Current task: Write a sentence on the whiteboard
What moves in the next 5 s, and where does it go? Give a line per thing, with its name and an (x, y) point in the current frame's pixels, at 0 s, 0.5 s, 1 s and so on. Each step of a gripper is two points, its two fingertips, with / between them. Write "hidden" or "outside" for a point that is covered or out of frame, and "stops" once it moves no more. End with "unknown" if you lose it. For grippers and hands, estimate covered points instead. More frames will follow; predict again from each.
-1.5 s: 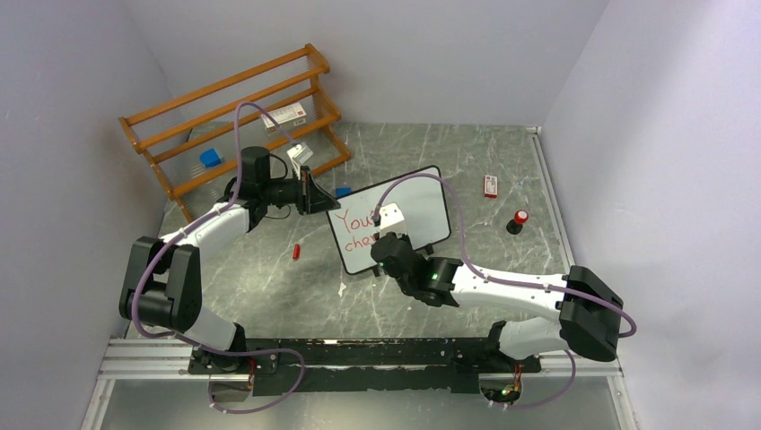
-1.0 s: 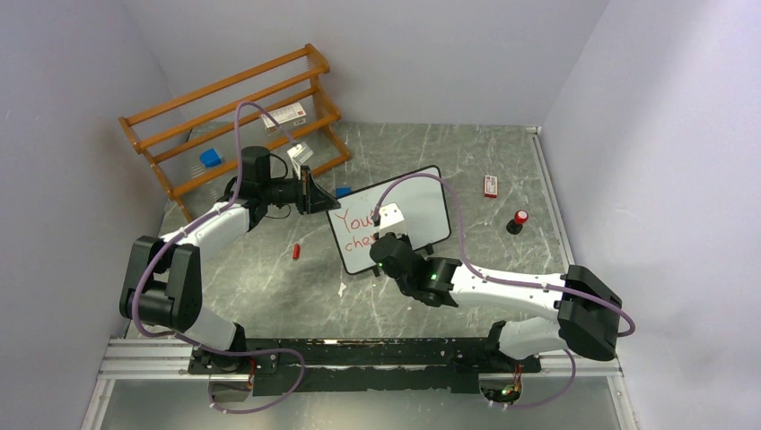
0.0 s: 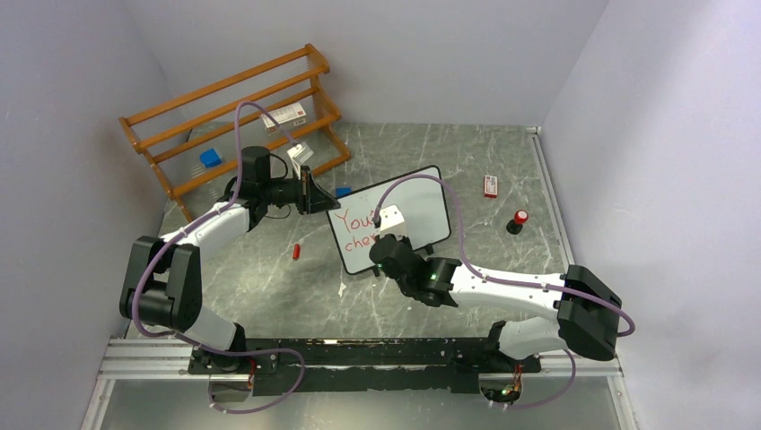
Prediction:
red marker: (379, 238) (382, 236) (386, 233) (386, 230) (384, 230) (385, 232) (386, 235) (387, 236) (391, 232) (392, 227) (391, 225)
robot's right gripper: (386, 249)/(389, 248) (387, 249)/(390, 248) (392, 243)/(395, 241) (391, 241)/(394, 240) (390, 240)/(393, 239) (388, 240)/(390, 239) (394, 247)/(396, 246) (392, 249)/(395, 248) (397, 240)/(400, 239) (395, 236)/(398, 235) (393, 233)/(396, 232)

